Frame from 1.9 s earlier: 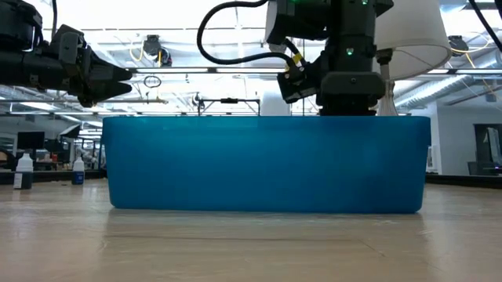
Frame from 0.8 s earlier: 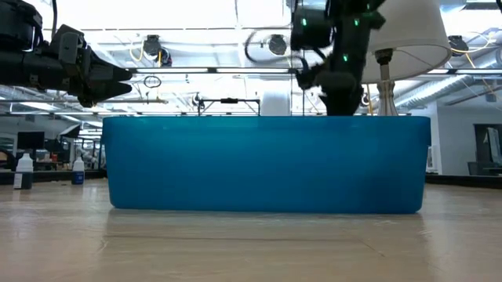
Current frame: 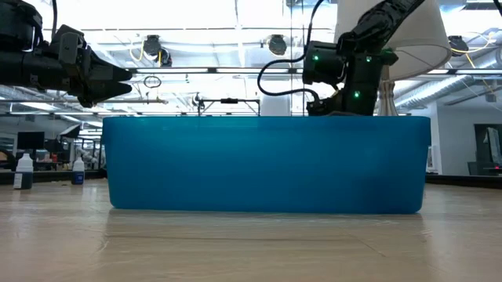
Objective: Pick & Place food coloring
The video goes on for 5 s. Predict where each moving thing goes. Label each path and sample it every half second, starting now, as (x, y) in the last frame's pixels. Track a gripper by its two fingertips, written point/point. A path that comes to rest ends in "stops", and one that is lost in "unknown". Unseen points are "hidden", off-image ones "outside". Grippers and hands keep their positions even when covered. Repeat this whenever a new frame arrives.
robot's right gripper: (339, 169)/(342, 167) (332, 167)/(335, 166) (330, 166)/(333, 165) (330, 166)/(333, 165) (329, 166)/(332, 165) (329, 167)/(330, 166) (328, 163)/(329, 163) (317, 106)/(318, 107) (302, 77)/(301, 79) (315, 150)/(313, 150) (324, 153)/(319, 154)

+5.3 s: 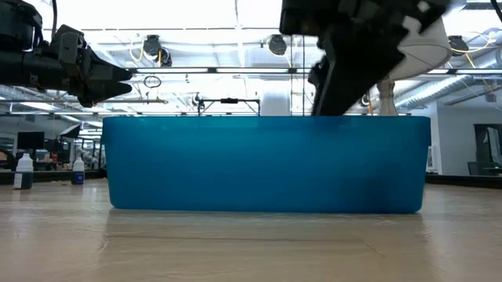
robot's right gripper: (317, 128)/(311, 133) (282, 81)/(284, 86) (281, 131)/(286, 131) (279, 168)/(283, 166) (278, 172)/(282, 170) (281, 171)/(281, 171) (273, 152)/(273, 152) (292, 101)/(296, 103) (300, 137)/(309, 138) (301, 152)/(310, 151) (302, 147)/(305, 147)

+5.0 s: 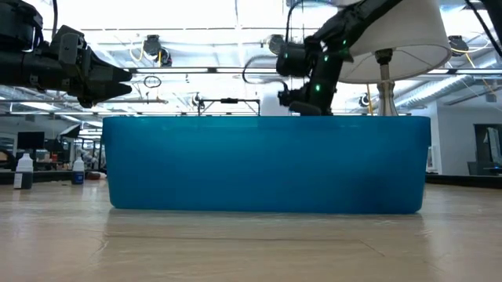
green food coloring bottle: hidden hidden (285, 107) (278, 146) hidden (277, 151) stops
robot's left gripper: (135, 89)/(135, 77) (135, 89)/(135, 77) (135, 89)/(135, 77) (135, 89)/(135, 77) (135, 89)/(135, 77) (135, 87)/(135, 75) (135, 80)/(135, 65) (135, 85)/(135, 70) (126, 102)/(133, 87) (105, 119)/(123, 122) (96, 158)/(111, 164)
robot's right gripper: (302, 147)/(305, 147) (288, 79)/(289, 82) (283, 103)/(281, 104) (280, 143)/(278, 141) (274, 119)/(274, 120) (353, 9)/(343, 33) (382, 74)/(376, 84) (403, 57)/(387, 73) (394, 74)/(382, 85) (394, 79)/(382, 87) (394, 79)/(382, 87)

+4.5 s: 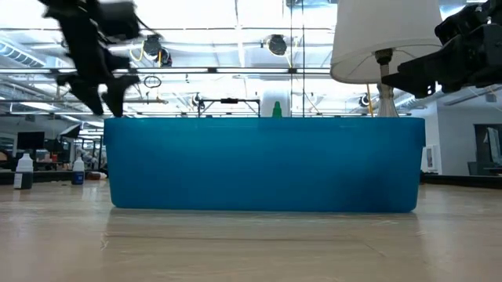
robot's left gripper: (105, 119)/(123, 122) (96, 158)/(111, 164) (99, 163)/(115, 169) (104, 142)/(105, 142) (116, 162)/(117, 162) (118, 152)/(118, 152) (156, 132)/(158, 133) (152, 140)/(163, 143) (151, 156)/(162, 161) (155, 152)/(167, 158) (159, 157)/(165, 159)
robot's right gripper: (394, 79)/(382, 87) (394, 79)/(382, 87) (391, 64)/(380, 75) stops

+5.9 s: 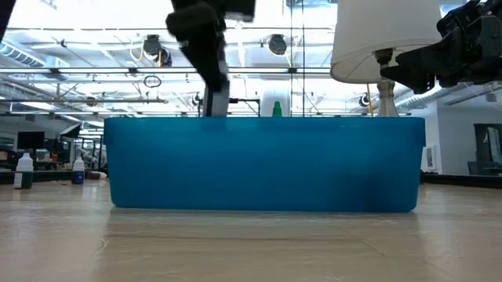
purple food coloring bottle: (217, 91) (236, 122) (249, 147) (242, 151) stops
robot's left gripper: (223, 95)/(221, 96) (251, 135)/(250, 138) (256, 141)/(255, 145) (209, 91)/(214, 97) (117, 103)/(129, 116) (96, 146)/(101, 149) (96, 162)/(97, 162) (91, 171)/(92, 171) (101, 176)/(101, 176) (91, 164)/(91, 164) (91, 169)/(91, 169)

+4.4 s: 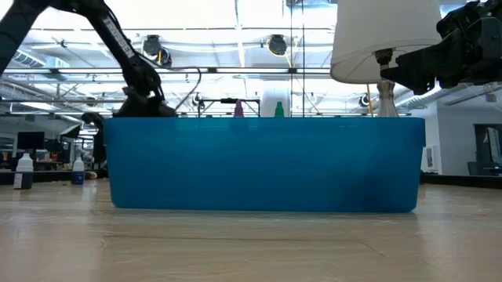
robot's left gripper: (94, 163)/(94, 163) (93, 168)/(93, 168) (80, 168)/(80, 168) (89, 168)/(89, 168) (95, 170)/(95, 170) (85, 169)/(85, 169) (83, 170)/(83, 170) (95, 175)/(95, 175) (102, 157)/(103, 158) (80, 168)/(90, 178) (82, 168)/(83, 170)

